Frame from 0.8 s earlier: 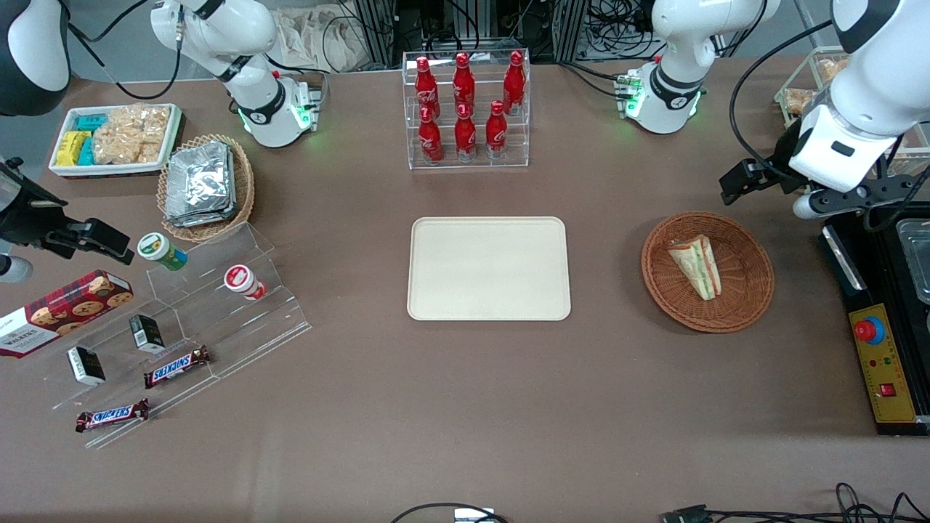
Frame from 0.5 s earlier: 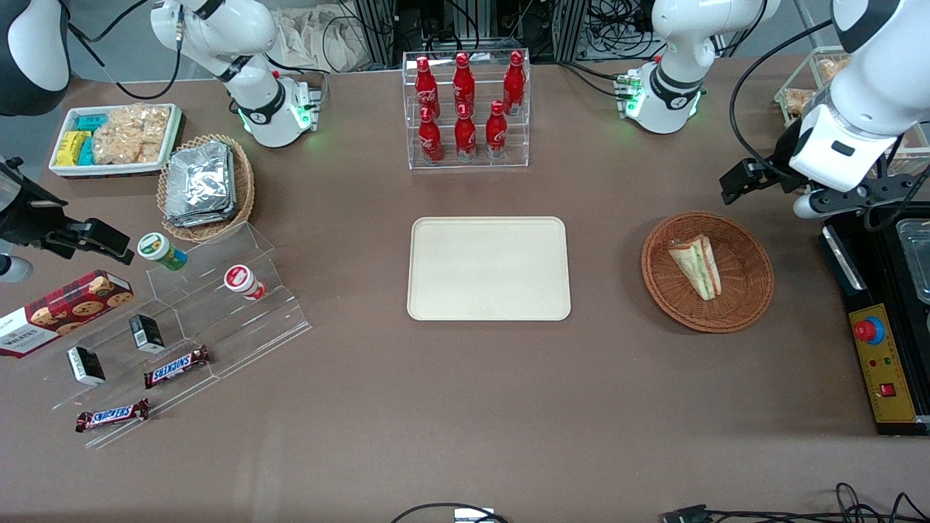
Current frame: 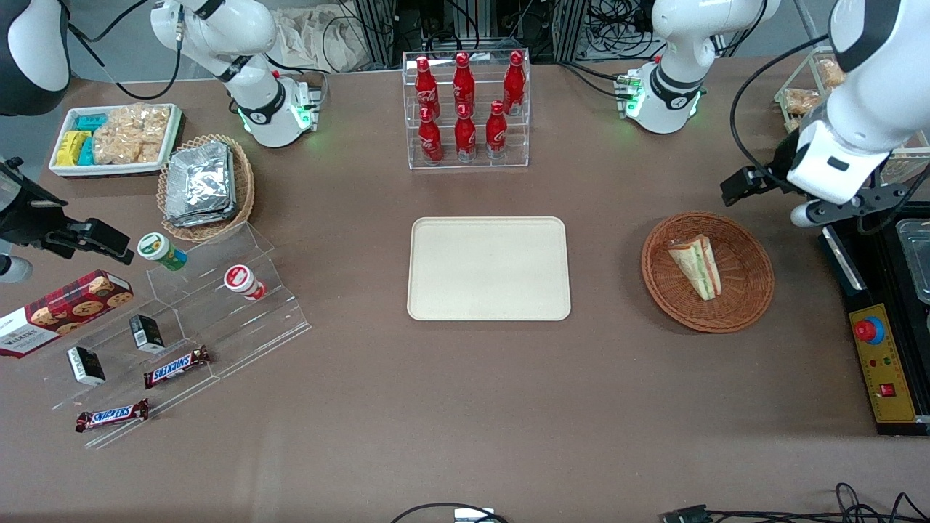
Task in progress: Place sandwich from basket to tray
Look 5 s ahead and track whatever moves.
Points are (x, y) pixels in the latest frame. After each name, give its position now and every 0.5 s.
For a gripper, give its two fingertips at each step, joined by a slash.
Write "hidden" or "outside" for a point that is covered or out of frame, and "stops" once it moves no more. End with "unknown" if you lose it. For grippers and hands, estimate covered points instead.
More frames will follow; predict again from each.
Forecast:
wrapped triangular sandwich: (697, 266) (697, 266) (697, 266) (697, 266) (701, 266) (742, 245) (689, 222) (635, 199) (592, 235) (555, 267) (545, 278)
gripper: (728, 202)/(781, 189) (715, 243)/(754, 227) (688, 257)/(721, 241) (680, 260)/(711, 245) (689, 258)/(702, 252) (733, 231)/(741, 228) (797, 186)/(808, 183) (627, 168)/(638, 167) (559, 201)/(569, 199) (550, 242)/(558, 242) (542, 261)/(548, 261)

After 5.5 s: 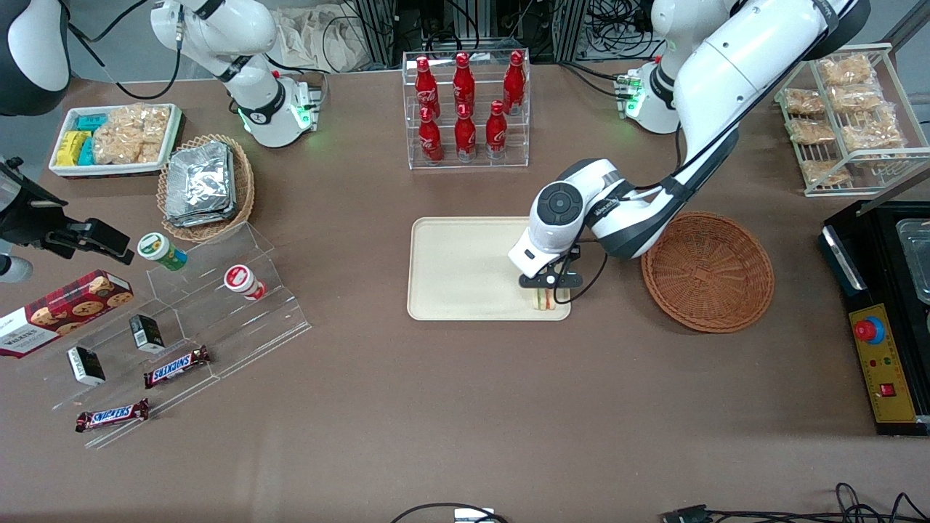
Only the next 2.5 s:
gripper: (535, 263)/(553, 263) (525, 262)/(563, 262) (534, 262)/(574, 259) (621, 236)/(670, 234) (754, 212)/(807, 207) (779, 193)/(837, 187)

